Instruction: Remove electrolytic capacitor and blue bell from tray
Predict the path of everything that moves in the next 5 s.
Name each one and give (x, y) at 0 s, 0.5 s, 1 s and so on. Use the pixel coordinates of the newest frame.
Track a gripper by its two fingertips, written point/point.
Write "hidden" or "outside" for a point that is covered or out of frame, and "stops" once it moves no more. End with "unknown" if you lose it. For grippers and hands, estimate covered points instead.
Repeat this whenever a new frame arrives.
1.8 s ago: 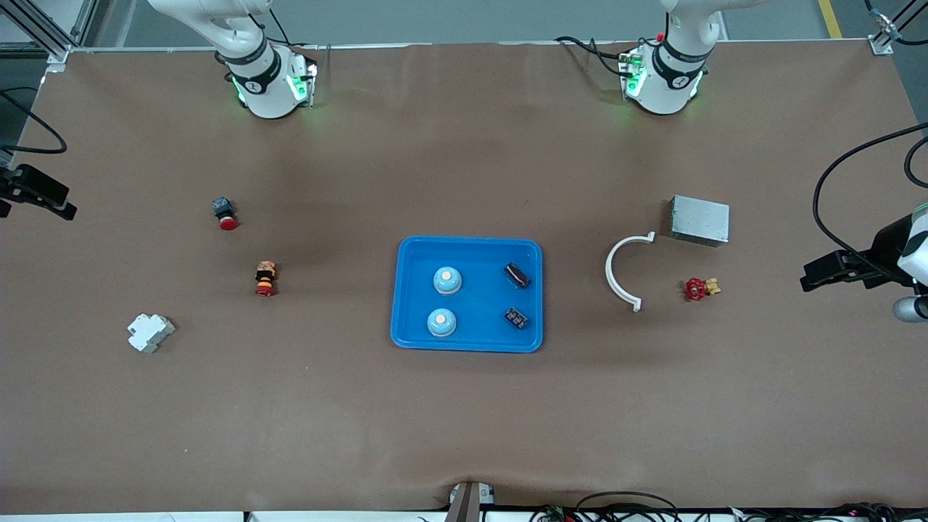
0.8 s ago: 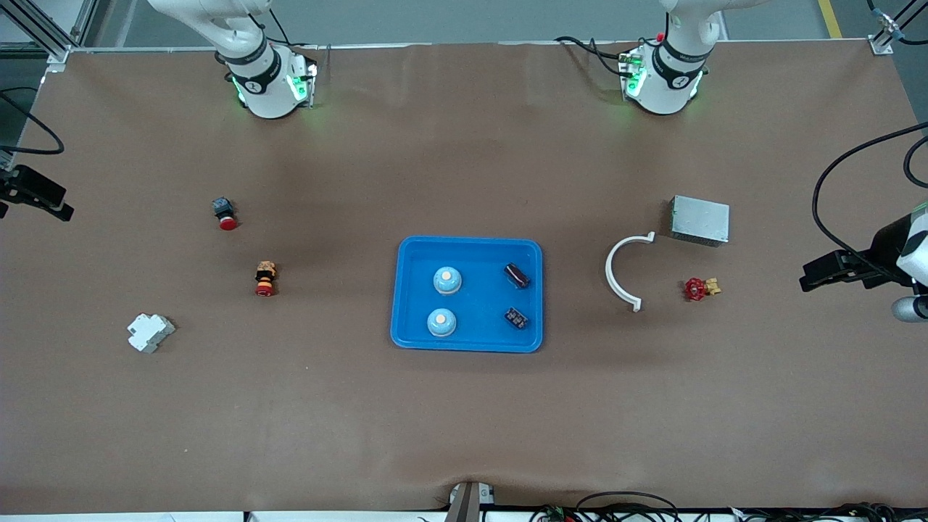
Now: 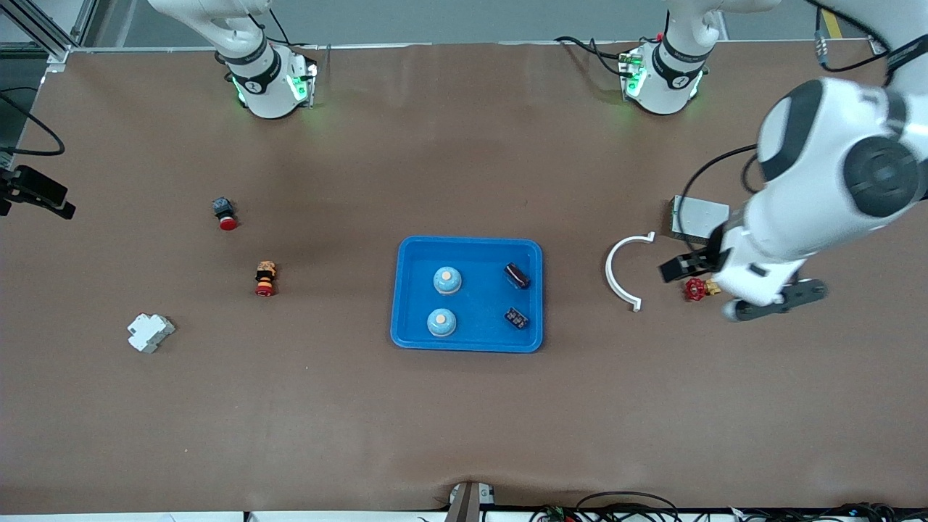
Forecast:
blue bell: (447, 280) (447, 280) (447, 280) (447, 280) (447, 280) (447, 280) (447, 280) (447, 280) (448, 279) (411, 285) (310, 284)
robot's left gripper: (670, 277)/(719, 263) (614, 285)/(656, 265) (588, 307)/(618, 275) (547, 323)/(575, 291) (510, 340)/(533, 309) (505, 341)/(525, 309) (506, 341)/(525, 310) (505, 340)/(524, 310) (501, 341)/(519, 313) (506, 336)/(513, 325) (510, 341)/(518, 329)
robot's right gripper: (10, 210)/(70, 214) (38, 220)/(95, 224) (217, 222)/(264, 234) (363, 236)/(403, 250) (417, 266)/(454, 281) (422, 270)/(457, 284) (426, 267)/(461, 280) (425, 270)/(460, 283) (437, 270)/(460, 279) (423, 275)/(449, 282) (285, 278)/(317, 276)

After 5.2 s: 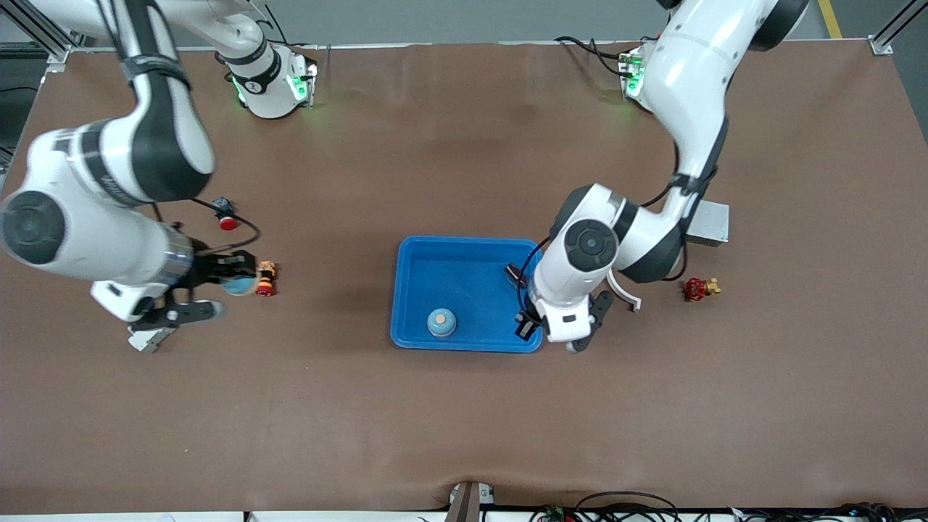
blue bell: (238, 280) (174, 287) (181, 297) (190, 305) (199, 309) stops
black electrolytic capacitor: (528, 322) (621, 291) (693, 273) (698, 281) (664, 303) (658, 302) (656, 302) (658, 303) (661, 303) hidden hidden
robot's left gripper: (526, 328)/(534, 315) (619, 291)/(632, 280) (701, 261)/(716, 255) (699, 293)/(714, 291) (664, 309)/(678, 307) (658, 307)/(672, 305) (653, 305)/(667, 304) (655, 305)/(668, 303) (654, 308)/(668, 306) (645, 311)/(680, 304) (643, 320)/(679, 309)
robot's right gripper: (217, 277)/(249, 271) (156, 290)/(184, 279) (163, 299)/(189, 289) (177, 310)/(202, 301) (182, 311)/(206, 302) (181, 313)/(213, 301) (183, 310)/(220, 296) (261, 281)/(304, 281) (362, 263)/(404, 273) (414, 286)/(453, 300) (425, 304)/(461, 318)

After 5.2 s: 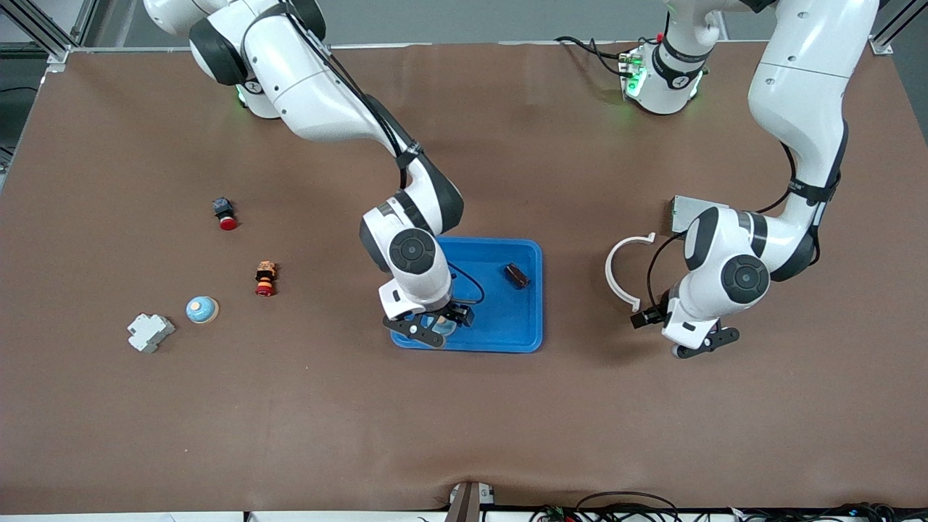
blue bell: (441, 322) (441, 322) (441, 322) (420, 326) (374, 335) (329, 344) (255, 367) (214, 379) (194, 382) (182, 384) (181, 384)
robot's left gripper: (639, 322)/(675, 309) (608, 330)/(636, 303) (559, 326)/(582, 293) (539, 322)/(560, 289) (517, 310)/(536, 277) (502, 299)/(522, 267) (503, 296)/(522, 265) (506, 296)/(525, 266) (501, 293)/(521, 263) (509, 287)/(517, 275) (510, 295)/(517, 284)
robot's right gripper: (424, 308)/(459, 322) (420, 313)/(455, 327) (420, 316)/(454, 329) (431, 318)/(455, 328) (428, 305)/(454, 315) (322, 343)/(350, 346) (233, 376)/(260, 370) (200, 388)/(225, 380) (174, 389)/(199, 379) (166, 393)/(190, 382) (159, 396)/(193, 382)

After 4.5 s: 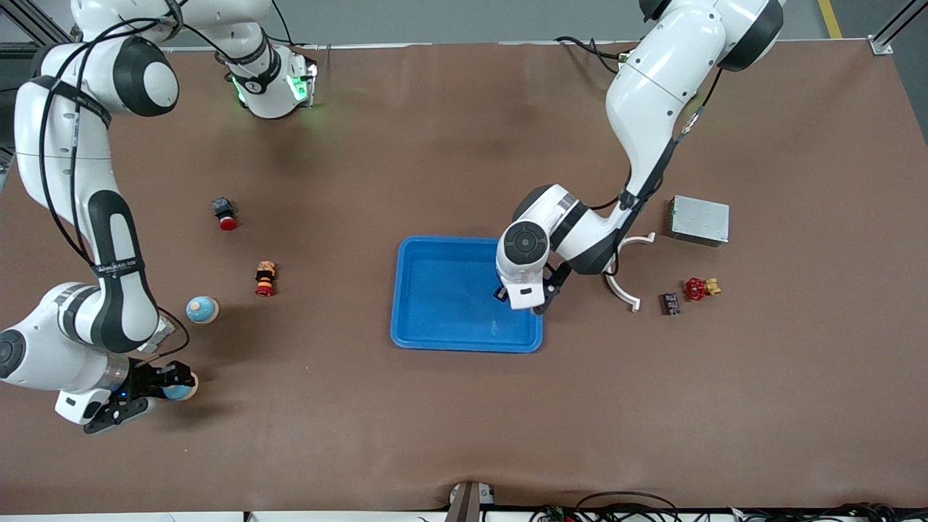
dark brown electrolytic capacitor: hidden hidden hidden (637, 262) (760, 240) (777, 269) (767, 293) (755, 303) (752, 305) stops
robot's left gripper: (509, 287)/(516, 275) (510, 296)/(517, 285) (538, 291)/(547, 279) (629, 260)/(641, 251) (751, 244)/(766, 239) (791, 268)/(805, 266) (754, 301)/(767, 301) (752, 308)/(765, 308) (739, 309)/(751, 309) stops
robot's right gripper: (166, 393)/(190, 383) (158, 396)/(194, 381) (157, 394)/(193, 378) (126, 375)/(164, 357) (130, 351)/(177, 348) (76, 314)/(132, 314) (37, 279)/(100, 276) (48, 262)/(109, 259) (47, 254)/(108, 251) (42, 245)/(104, 242) (36, 204)/(99, 201)

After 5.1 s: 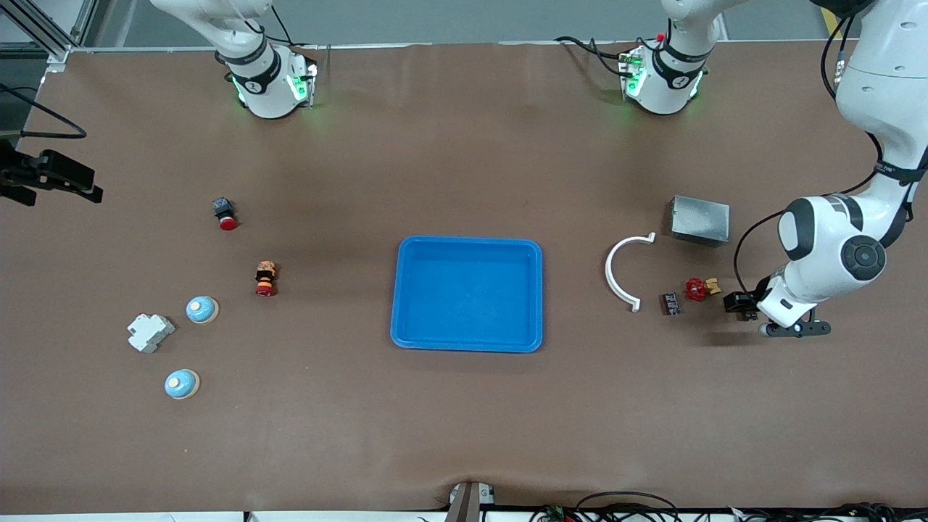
robot's left gripper: (730, 309)/(758, 308) (730, 311)/(767, 308) (758, 304)/(797, 299) (805, 280)/(850, 271) (855, 248)/(907, 239) (836, 231)/(893, 226) (815, 233)/(873, 230) (805, 235)/(864, 232) (798, 235)/(856, 232) (783, 235)/(840, 231) (789, 226)/(848, 223)
robot's right gripper: (38, 200)/(100, 197) (43, 196)/(104, 192) (43, 196)/(104, 192) (40, 197)/(102, 193) (35, 197)/(97, 194) (23, 196)/(87, 193) (10, 187)/(76, 185) (11, 184)/(76, 181) (12, 179)/(76, 177) stops

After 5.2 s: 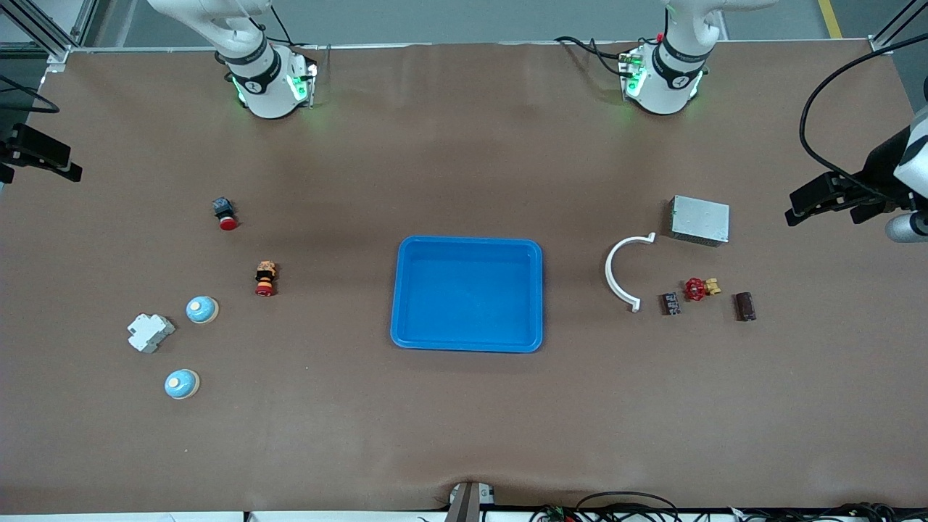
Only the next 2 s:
robot's left gripper: (790, 221)/(849, 219) (796, 221)/(856, 218) (821, 224)/(880, 221) (812, 225)/(872, 222) (812, 225)/(872, 222)

